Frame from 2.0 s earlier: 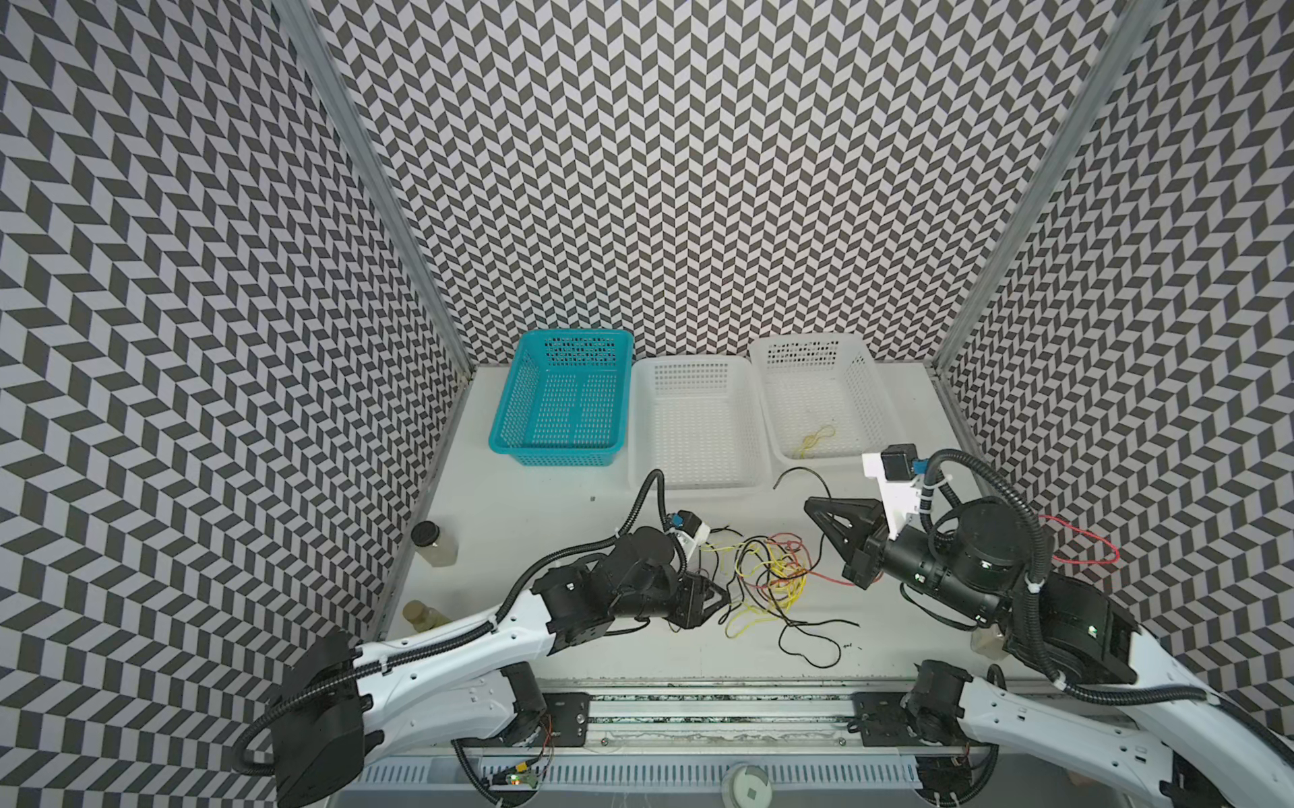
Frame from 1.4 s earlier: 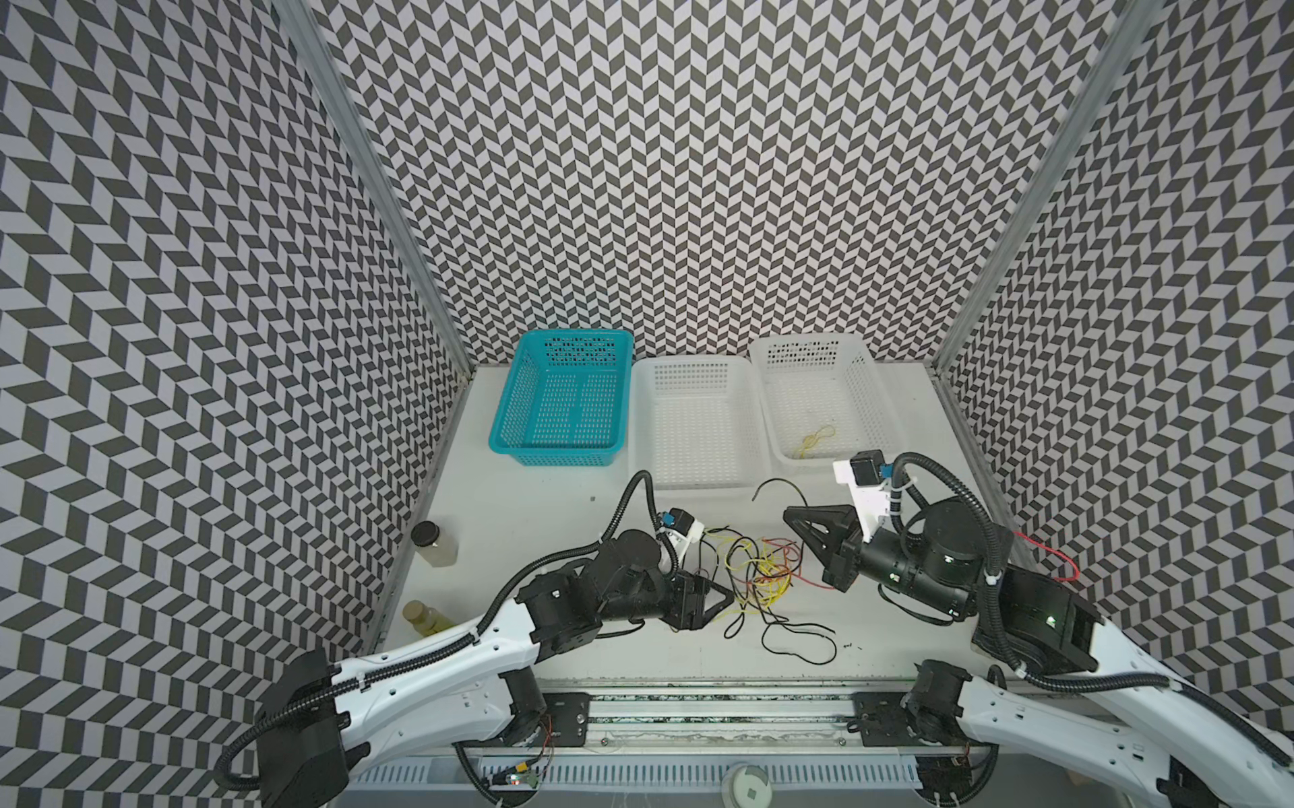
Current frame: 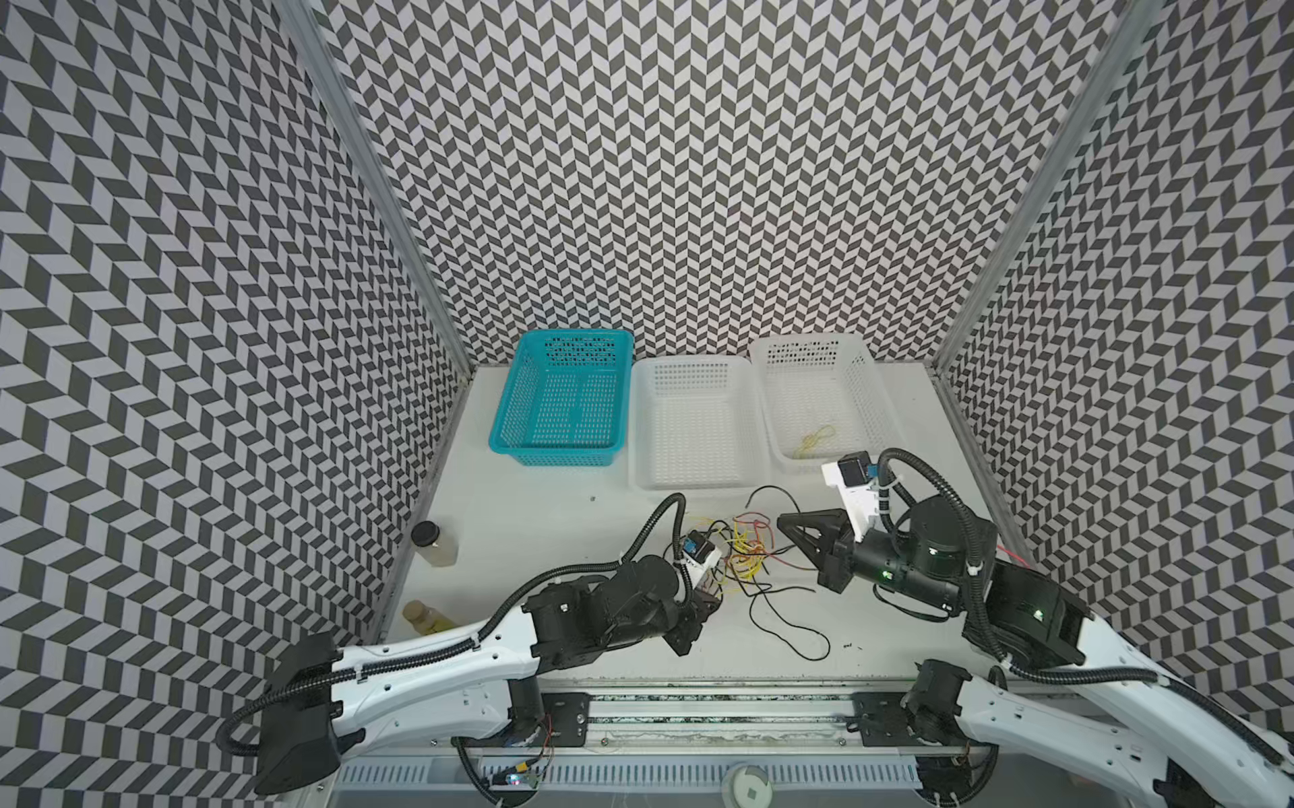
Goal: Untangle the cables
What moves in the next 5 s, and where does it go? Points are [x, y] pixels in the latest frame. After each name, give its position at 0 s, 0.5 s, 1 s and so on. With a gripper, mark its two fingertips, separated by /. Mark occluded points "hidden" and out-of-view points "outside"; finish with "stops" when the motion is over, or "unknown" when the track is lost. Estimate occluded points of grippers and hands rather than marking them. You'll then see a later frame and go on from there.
black cable: [776, 572] [767, 594] [763, 601] [763, 601] [773, 582] [785, 568] [803, 571] [790, 564] [751, 549] [729, 541] [739, 534]
black cable: [728, 570] [726, 591] [725, 598] [720, 599] [707, 589] [690, 580] [661, 574] [653, 580] [667, 571] stops
red cable: [748, 549] [747, 567] [743, 573] [736, 580] [721, 589] [705, 591] [687, 574] [686, 562] [695, 550] stops
red cable: [756, 545] [757, 517] [754, 524] [745, 532] [719, 545] [697, 558] [685, 573] stops
yellow cable: [750, 560] [747, 575] [743, 579] [737, 583] [723, 586] [712, 582] [706, 562] [707, 548] [715, 532] stops
yellow cable: [746, 560] [743, 575] [739, 579] [732, 582] [715, 583] [700, 577] [684, 550] [683, 535] [691, 522] stops
yellow cable: [730, 558] [731, 581] [728, 586] [719, 591] [694, 596] [669, 596] [643, 581] [641, 570] [655, 559] stops
left gripper: [722, 598]/[714, 610] [724, 607]/[716, 616] [723, 609]/[716, 617] [715, 607]/[709, 615] [689, 597]/[685, 604] [660, 585]/[658, 591] [626, 566]/[626, 572] [628, 554]/[628, 560] [644, 546]/[644, 552] stops
right gripper: [776, 517]/[776, 523] [806, 523]/[788, 539] [775, 551]/[763, 567] [761, 569]/[753, 584] [792, 558]/[789, 567] [819, 550]/[819, 557] [832, 554]/[832, 560] [811, 549]/[808, 560] [776, 527]/[768, 548] [747, 515]/[744, 532] [761, 499]/[761, 506]

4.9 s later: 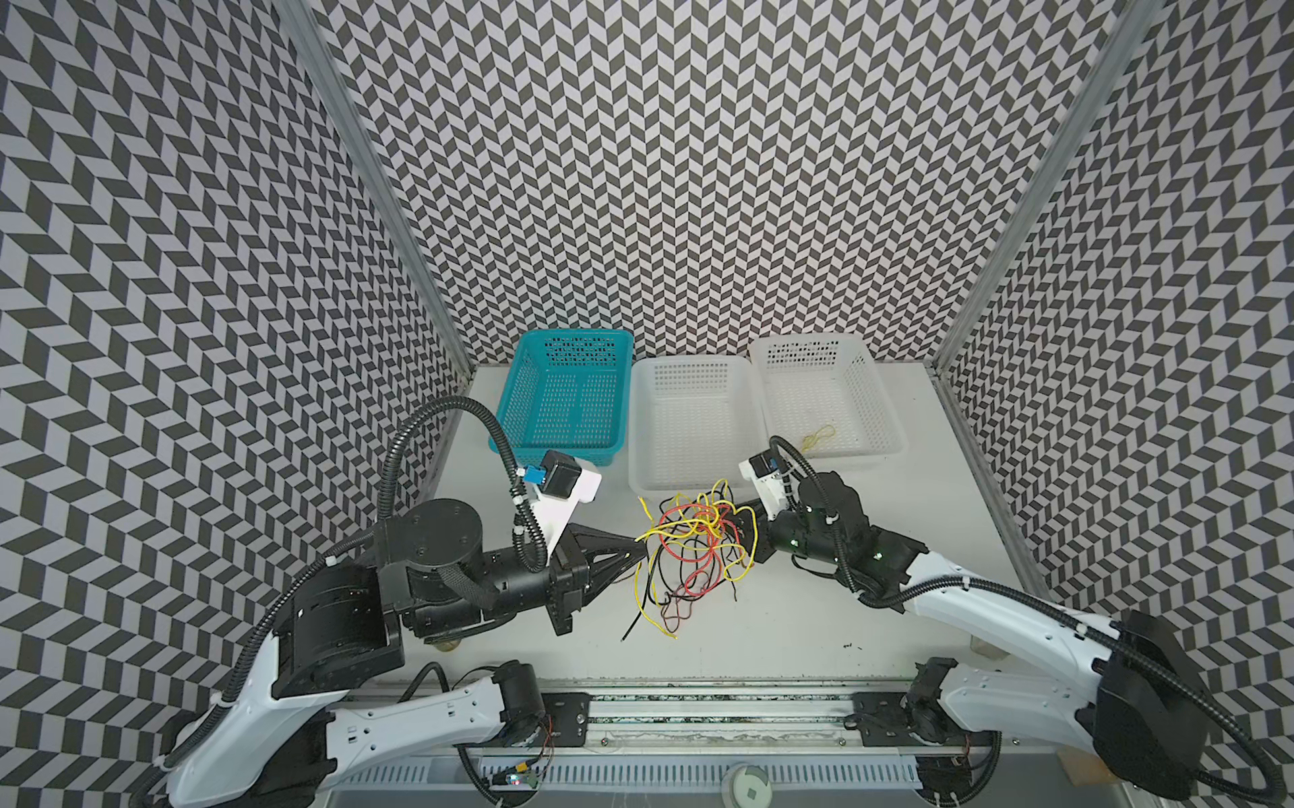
black cable: [726, 541] [776, 513] [817, 479] [838, 438] [782, 366] [736, 321] [706, 347] [700, 402] [687, 433] [696, 437] [703, 433]
red cable: [696, 545] [677, 545] [655, 550] [640, 555] [653, 560] stops
red cable: [689, 564] [683, 570] [710, 564] [731, 560] stops
yellow cable: [722, 527] [706, 525] [667, 534] [640, 542] [656, 545] [665, 547] stops
yellow cable: [696, 517] [687, 521] [655, 530] [632, 538] [648, 540] [657, 541] stops
yellow cable: [659, 555] [645, 551] [628, 555] [617, 558] [631, 563] [639, 566] stops
left gripper: [649, 545]/[649, 551] [619, 541]/[619, 547] [613, 551]/[612, 558] [611, 560]/[610, 566] [626, 562]/[624, 568] [635, 564]/[633, 570] stops
right gripper: [734, 513]/[734, 521] [835, 459]/[835, 465] [873, 404]/[872, 411] [893, 341]/[891, 349] [838, 246]/[834, 253] [772, 186]/[770, 192] [722, 248]/[722, 255] [714, 336]/[714, 342] [699, 396]/[699, 402] [704, 403]/[699, 414] [715, 492]/[703, 514]

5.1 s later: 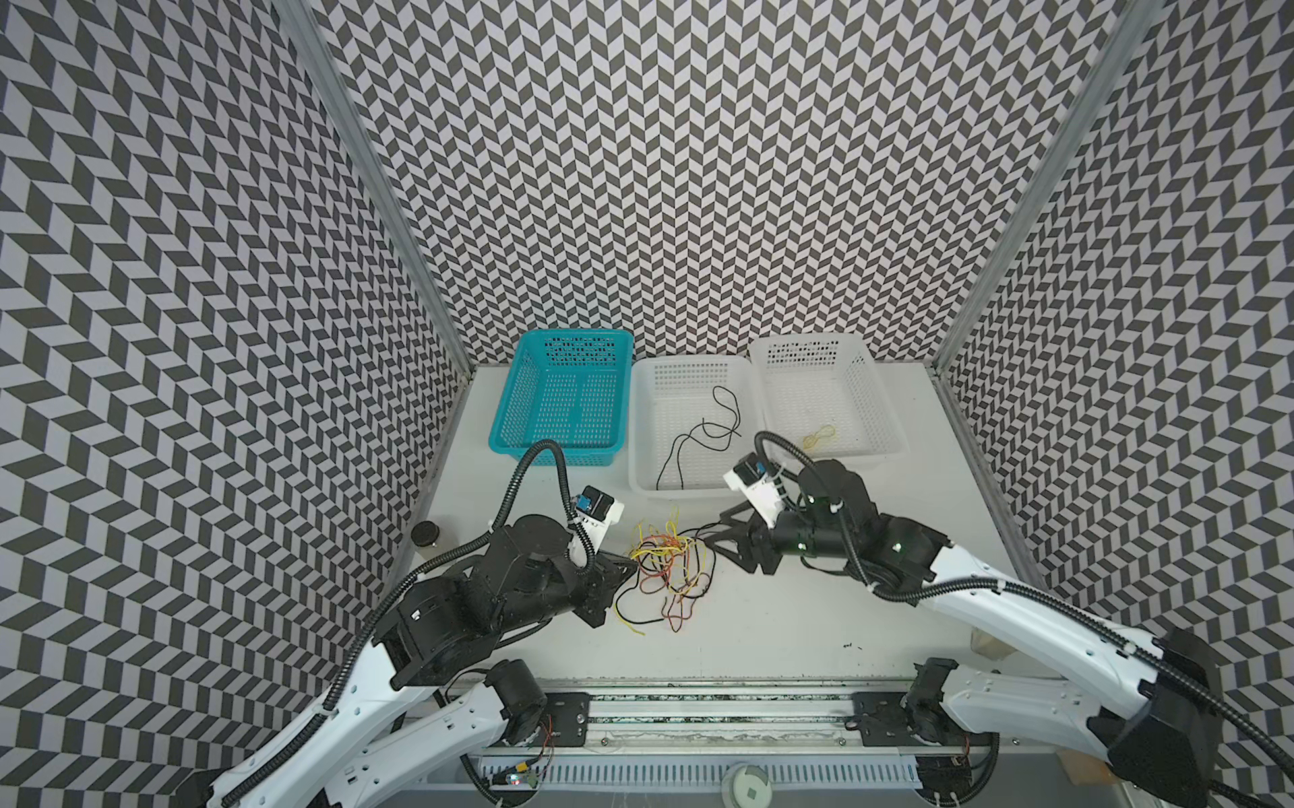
yellow cable: [671, 551] [686, 542] [701, 533] [788, 526] [839, 516] [853, 479] [847, 435] [841, 411] [837, 420] [832, 429] [833, 433]
yellow cable: [657, 545] [656, 533] [655, 522] [636, 519] [629, 521] [643, 527] [660, 521] [669, 516] stops
yellow cable: [639, 572] [637, 563] [635, 555] [614, 552] [609, 555] [624, 557] [644, 550] [655, 545] stops
left gripper: [637, 566]/[635, 572] [632, 555]/[631, 561] [628, 544]/[628, 550] [611, 541]/[609, 547] [607, 545]/[605, 551] [624, 547]/[622, 553] [641, 542]/[639, 548] [651, 538]/[649, 544] stops
right gripper: [718, 515]/[704, 539] [732, 521]/[725, 537] [747, 526]/[746, 534] [825, 524]/[825, 530] [875, 517]/[874, 523] [884, 485]/[882, 491] [871, 444]/[869, 450] [858, 419]/[856, 425] [846, 415]/[844, 421] [833, 411]/[831, 417] [824, 402]/[821, 415]

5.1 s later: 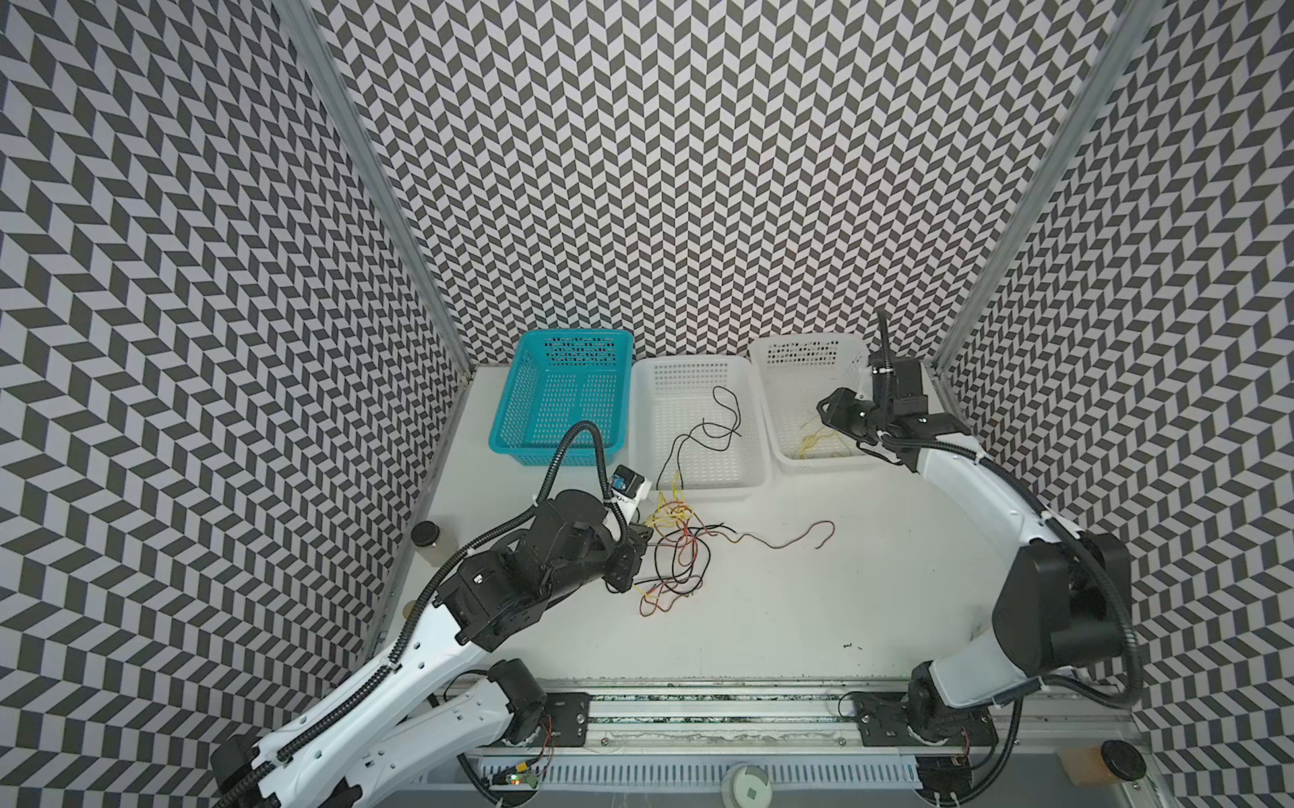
red cable: [677, 545] [683, 545] [689, 545] [690, 546] [703, 545] [752, 527] [807, 528] [837, 533] [827, 511] [763, 459] [695, 428]
yellow cable: [669, 513] [679, 517] [687, 523] [690, 526] [689, 525] [680, 511] [657, 486] [593, 450] [608, 479] [616, 491] [622, 496]
yellow cable: [655, 543] [661, 547] [665, 551] [665, 552] [661, 551] [641, 541] [620, 522] [581, 488] [594, 516] [603, 521] [609, 523]
left gripper: [651, 531]/[649, 537] [659, 535]/[657, 541] [663, 539]/[661, 545] [664, 539]/[662, 545] [655, 534]/[653, 540] [627, 519]/[625, 525] [602, 507]/[600, 513] [571, 500]/[569, 506] [587, 513]/[585, 519] [595, 520]/[593, 526] [601, 524]/[599, 530]
right gripper: [823, 400]/[819, 414] [738, 487]/[724, 503] [720, 521]/[710, 539] [712, 523]/[707, 536] [726, 523]/[726, 529] [795, 525]/[795, 531] [849, 532]/[849, 539] [870, 532]/[870, 538] [861, 503]/[861, 509] [795, 440]/[795, 446] [724, 411]/[724, 417]

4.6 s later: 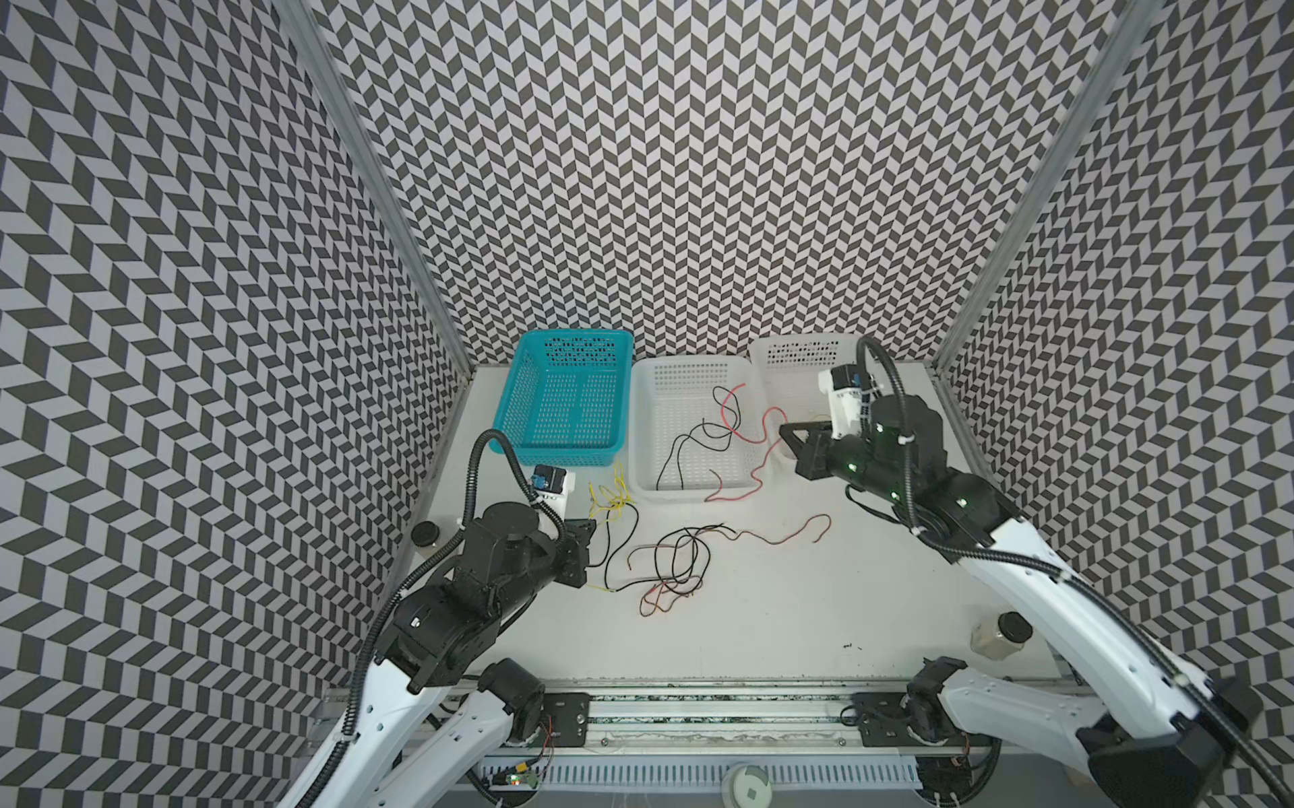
red cable: [748, 446] [682, 424] [615, 401] [583, 398] [579, 414] [576, 430] stops
yellow cable: [617, 493] [623, 496] [630, 500] [635, 500] [637, 499] [637, 500] [637, 502] [643, 505] [667, 511] [693, 515] [698, 511]
yellow cable: [605, 521] [610, 524] [615, 526] [618, 527] [619, 527] [619, 527] [619, 527] [624, 531] [641, 539] [663, 542] [671, 543]
left gripper: [596, 521]/[594, 527] [602, 525]/[600, 531] [608, 528]/[606, 534] [611, 529]/[609, 535] [611, 529]/[609, 535] [611, 529]/[609, 535] [611, 529]/[609, 535] [617, 530]/[616, 536] [638, 531]/[636, 537] [665, 528]/[663, 534] [671, 526]/[669, 532]
right gripper: [778, 426]/[778, 432] [710, 408]/[710, 414] [642, 389]/[642, 395] [610, 391]/[610, 398] [606, 396]/[606, 407] [602, 393]/[605, 412] [598, 393]/[606, 415] [632, 406]/[643, 428] [705, 451]/[703, 477] [737, 503]/[715, 529] [722, 511]/[708, 528]

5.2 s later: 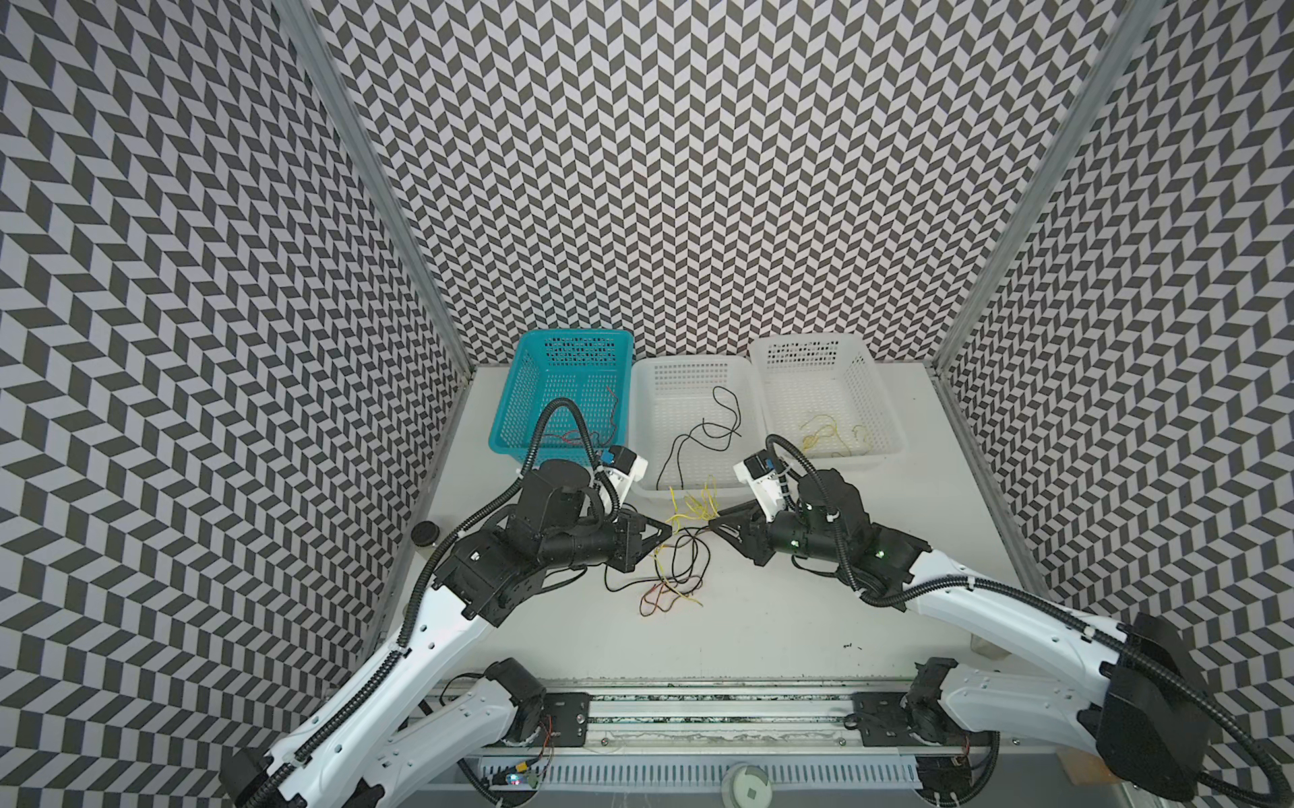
yellow cable: [698, 509] [696, 509] [709, 502] [723, 495] [729, 495] [723, 500] [766, 481] [817, 465] [839, 465] [859, 462] [851, 418]
left gripper: [673, 527]/[671, 533] [673, 529]/[671, 535] [673, 536]/[671, 545] [673, 542]/[670, 554] [670, 543]/[666, 554] [673, 537]/[670, 544] [655, 537]/[653, 543] [635, 533]/[633, 539] [625, 527]/[623, 533] [618, 522]/[616, 529] [641, 541]/[639, 547]
right gripper: [718, 513]/[708, 525] [710, 517]/[708, 523] [724, 509]/[723, 515] [738, 501]/[738, 507] [743, 500]/[743, 506] [737, 504]/[737, 510] [792, 484]/[792, 490] [847, 474]/[847, 480] [869, 482]/[868, 488] [889, 485]/[887, 492] [886, 436]/[882, 452]

